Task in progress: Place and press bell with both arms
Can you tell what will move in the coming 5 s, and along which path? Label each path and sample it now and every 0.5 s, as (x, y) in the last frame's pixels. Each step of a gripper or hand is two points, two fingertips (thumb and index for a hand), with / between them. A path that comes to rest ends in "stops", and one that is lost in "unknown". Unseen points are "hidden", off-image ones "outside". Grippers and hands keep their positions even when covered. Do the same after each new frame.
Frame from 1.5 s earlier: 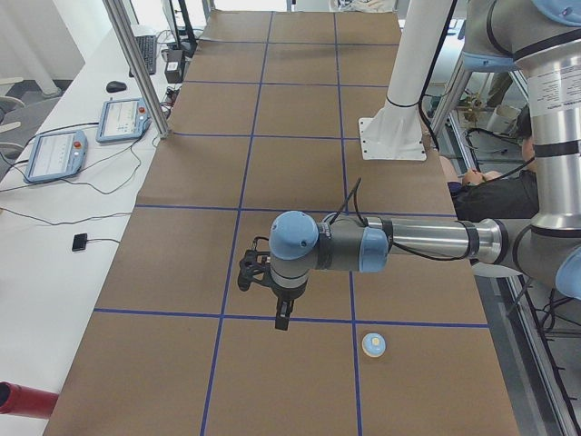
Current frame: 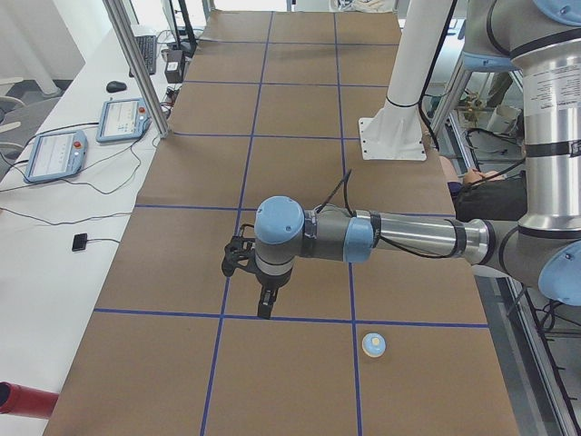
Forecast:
right black gripper: (263, 318)/(265, 316) (281, 331)/(284, 328) (298, 343)/(304, 339) (316, 356)/(323, 350) (338, 361)/(345, 352) (357, 365)/(363, 355) (361, 367)/(367, 356) (365, 368)/(371, 358) (365, 366)/(372, 357) stops

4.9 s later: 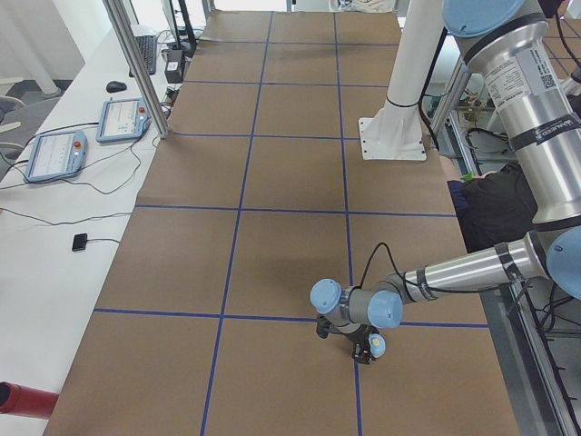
small blue bell with yellow button: (373, 344) (373, 339) (372, 334) (369, 326) (332, 290) (295, 254) (281, 214) (268, 175) (256, 136) (261, 136) (265, 135)
right black gripper: (365, 362)/(372, 356) (364, 356)/(371, 350) (364, 350)/(370, 344) (360, 341)/(367, 335) (325, 303)/(329, 297) (289, 265)/(292, 259) (276, 224)/(278, 219) (264, 183)/(267, 179) (253, 144)/(255, 140) (258, 143)/(260, 139) (264, 142)/(265, 138)

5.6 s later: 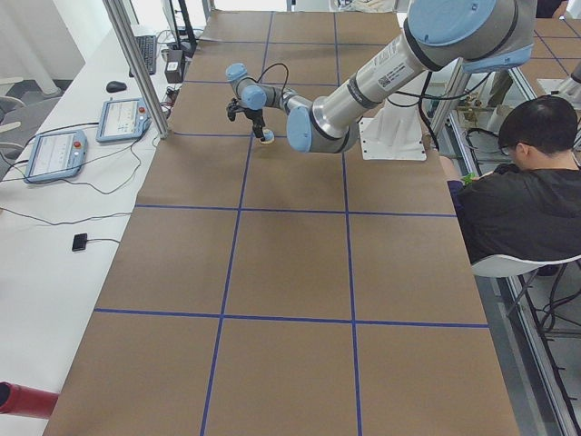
right black gripper: (261, 140)/(264, 136) (244, 139)/(247, 136) (228, 138)/(230, 135) (228, 173)/(230, 171) (230, 214)/(233, 212) (232, 254)/(236, 252) (253, 280)/(256, 279) (274, 306)/(277, 304) (278, 311)/(281, 309) stops
left black gripper: outside outside outside outside outside (261, 48)/(263, 48) (261, 72)/(262, 72) (260, 97)/(262, 97) (262, 109)/(263, 109) (264, 118)/(266, 118) (267, 127)/(268, 127)

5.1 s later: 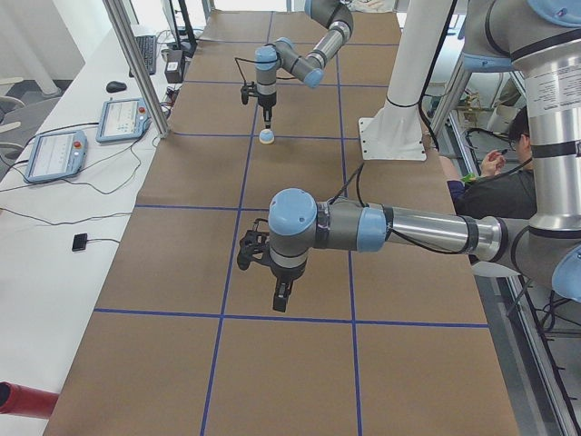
right black gripper: (278, 311)/(281, 309) (278, 311)/(281, 309) (278, 312)/(281, 310) (279, 313)/(282, 311) (281, 314)/(283, 313) (285, 318)/(287, 316) (288, 319)/(290, 318) (288, 319)/(290, 317) (289, 318)/(290, 316) (292, 318)/(294, 317) (295, 319)/(297, 317)
left black gripper: (267, 128)/(269, 128) (266, 132)/(268, 132) (262, 128)/(264, 128) (259, 122)/(261, 122) (255, 107)/(256, 107) (250, 69)/(252, 69) (247, 46)/(249, 46) outside outside outside outside
human hand on the left: (501, 158)/(499, 152) (503, 157)/(500, 153) (501, 157)/(497, 152) (499, 157)/(494, 152) (497, 157)/(491, 152) (493, 158)/(488, 153) (492, 159)/(487, 153) (493, 158)/(489, 152) stops

